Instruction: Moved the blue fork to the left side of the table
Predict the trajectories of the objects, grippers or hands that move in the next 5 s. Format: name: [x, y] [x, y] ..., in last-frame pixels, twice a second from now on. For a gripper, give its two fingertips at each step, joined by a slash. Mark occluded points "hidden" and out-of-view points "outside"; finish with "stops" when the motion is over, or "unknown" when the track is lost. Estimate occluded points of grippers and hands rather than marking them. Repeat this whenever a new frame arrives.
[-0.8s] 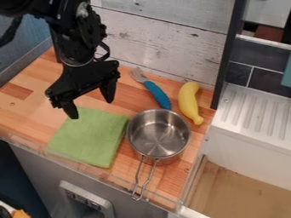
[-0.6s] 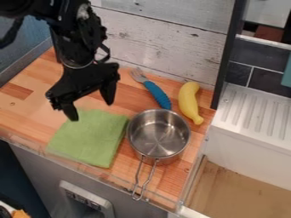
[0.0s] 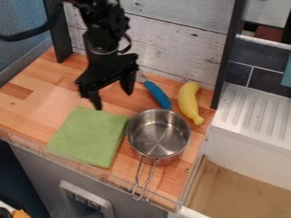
blue-handled fork: [151, 88] [151, 88] [151, 88] [152, 88] [151, 89] [140, 91] [110, 80] [80, 68] [54, 83] [31, 103] [27, 113]
black robot gripper: [99, 109]/[130, 94] [125, 102]/[152, 88] [137, 103]/[164, 91] [148, 105]/[172, 94] [152, 105]/[169, 97] [146, 106]/[159, 99] [117, 95]/[130, 88] [87, 84]/[101, 76] [62, 98]/[76, 90] [40, 117]/[54, 110] [36, 126]/[50, 119]

